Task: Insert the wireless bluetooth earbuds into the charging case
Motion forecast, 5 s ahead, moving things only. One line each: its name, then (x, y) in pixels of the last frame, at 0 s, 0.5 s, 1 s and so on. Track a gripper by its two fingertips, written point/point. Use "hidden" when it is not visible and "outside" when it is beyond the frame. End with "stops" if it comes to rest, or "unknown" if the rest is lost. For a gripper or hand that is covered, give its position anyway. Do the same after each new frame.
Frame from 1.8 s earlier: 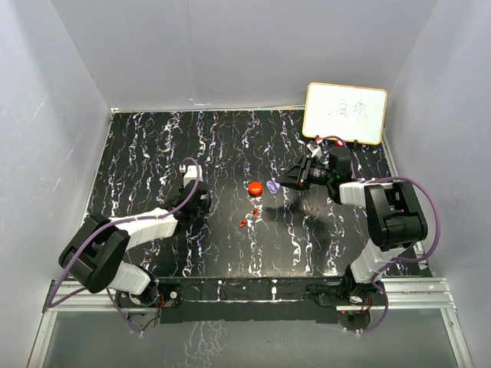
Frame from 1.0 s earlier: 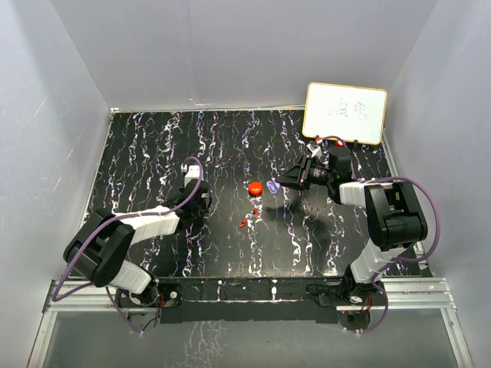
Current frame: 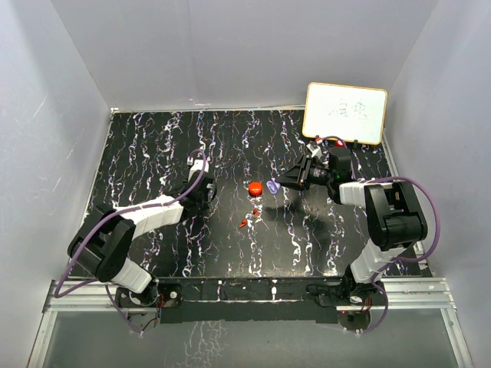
purple charging case: (273, 186) (273, 186) (273, 186) (273, 186) (273, 186) (273, 186) (267, 183) (261, 179) (259, 176) stops
purple earbud: hidden hidden hidden hidden hidden hidden hidden (248, 160) (254, 165) (258, 170) (257, 170)
robot's left gripper: (196, 199)/(200, 200) (196, 200)/(200, 201) (195, 204)/(199, 204) (196, 202)/(200, 203) (198, 202)/(199, 202) (208, 175)/(209, 175) (233, 158)/(233, 158) (246, 161)/(246, 161) (254, 167)/(255, 167) (259, 171)/(259, 172) (255, 171)/(256, 172)
robot's right gripper: (275, 180)/(277, 182) (275, 179)/(277, 181) (275, 179)/(276, 181) (275, 179)/(276, 181) (275, 179)/(276, 181) (275, 179)/(276, 181) (269, 177)/(270, 179) (263, 175)/(264, 178) (260, 169)/(260, 172) stops

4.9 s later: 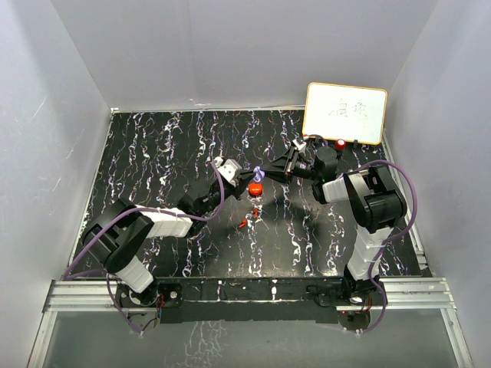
robot's left gripper: (255, 172)/(256, 173) (255, 172)/(255, 173) (254, 172)/(255, 172) (255, 172)/(255, 173) (255, 172)/(256, 173) (254, 171)/(256, 173) (253, 171)/(255, 173) (253, 171)/(255, 172) (254, 172)/(254, 173) (253, 172)/(254, 173) (223, 151)/(239, 157)

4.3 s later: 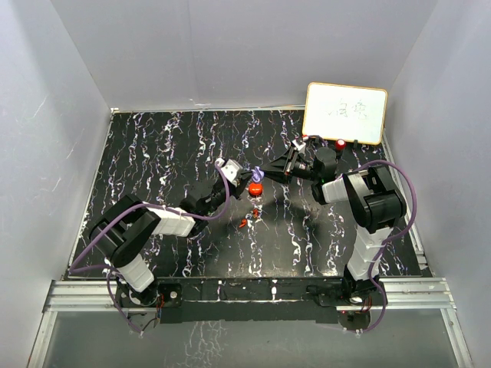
robot's left gripper: (253, 172)/(254, 173) (243, 166)/(247, 168) (204, 144)/(225, 144) (177, 140)/(197, 134) (169, 135)/(188, 130) (170, 128)/(188, 126) (173, 120)/(190, 120) (175, 118)/(188, 117) (176, 117)/(186, 117) (177, 117)/(182, 117) (178, 121)/(180, 121)

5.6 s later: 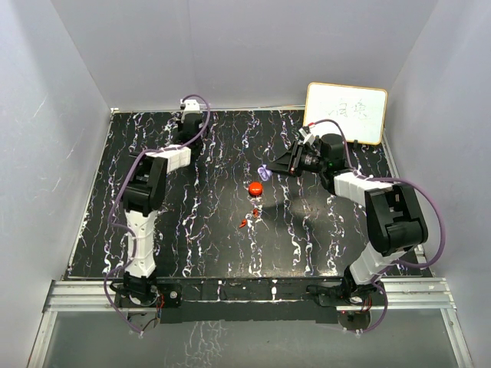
purple charging case: (265, 173) (269, 174) (272, 176) (276, 178) (279, 180) (282, 181) stops
purple earbud: (263, 170) (267, 172) (271, 174) (275, 176) (278, 177) (281, 178) stops
purple earbud: hidden hidden hidden hidden hidden (210, 204) (210, 203) (209, 200) (206, 195) stops
robot's left gripper: (183, 132)/(185, 131) (189, 133)/(192, 133) (190, 167)/(193, 167) (200, 191)/(202, 192) (204, 203)/(206, 204) (206, 202)/(208, 203) (204, 200)/(206, 202) (203, 197)/(209, 201) (202, 191)/(211, 197) (196, 186)/(207, 191) (196, 193)/(206, 197)
robot's right gripper: (267, 167)/(268, 168) (268, 170)/(270, 171) (274, 171)/(275, 172) (278, 171)/(280, 172) (280, 173)/(283, 174) (283, 175)/(285, 176) stops

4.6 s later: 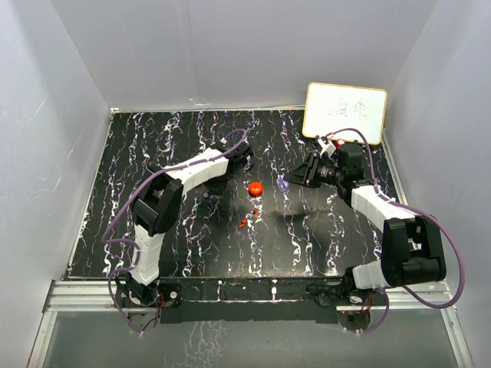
purple charging case: (283, 183) (283, 184) (282, 184) (282, 184) (282, 185) (282, 185) (282, 185) (279, 185) (273, 183) stops
purple earbud: (282, 181) (282, 182) (281, 182) (281, 182) (281, 182) (281, 182) (281, 182) (278, 182) (272, 181) stops
robot's left gripper: (196, 187)/(207, 192) (196, 193)/(206, 198) (196, 195)/(207, 199) (193, 192)/(204, 196) (187, 190)/(198, 193) (180, 189)/(190, 191) (179, 175)/(189, 173) (191, 185)/(202, 183) (191, 188)/(198, 186) (194, 189)/(201, 187) (197, 186)/(208, 184)
robot's right gripper: (284, 177)/(286, 179) (284, 178)/(286, 179) (284, 178)/(286, 179) (284, 178)/(286, 179) (284, 178)/(286, 180) (284, 179)/(286, 180) (284, 178)/(286, 180) (280, 179)/(282, 181) (275, 178)/(276, 179) stops

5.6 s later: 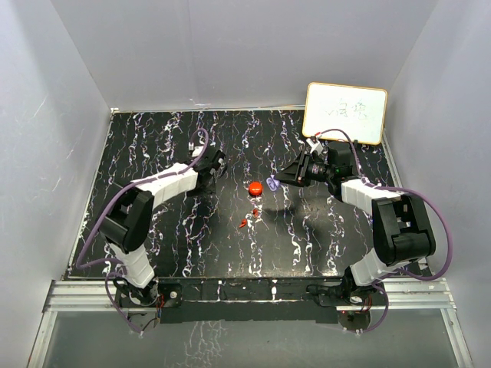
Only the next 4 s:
purple charging case: (273, 182) (273, 182) (273, 182) (273, 182) (273, 182) (271, 182) (267, 182) (263, 182) (258, 181)
purple earbud: (272, 180) (272, 180) (272, 180) (272, 180) (272, 180) (269, 180) (266, 180) (262, 180) (256, 179)
robot's left gripper: (194, 194)/(205, 193) (194, 196)/(204, 195) (196, 192)/(204, 191) (196, 192)/(202, 191) (197, 191)/(201, 191) (198, 191)/(199, 191) (203, 174)/(204, 174) (224, 151)/(225, 151) (238, 151)/(239, 152)
robot's right gripper: (275, 177)/(276, 178) (274, 176)/(276, 178) (274, 176)/(276, 177) (274, 176)/(276, 177) (274, 176)/(276, 177) (274, 176)/(276, 177) (274, 176)/(275, 178) (265, 180)/(267, 181) (260, 177)/(261, 179)

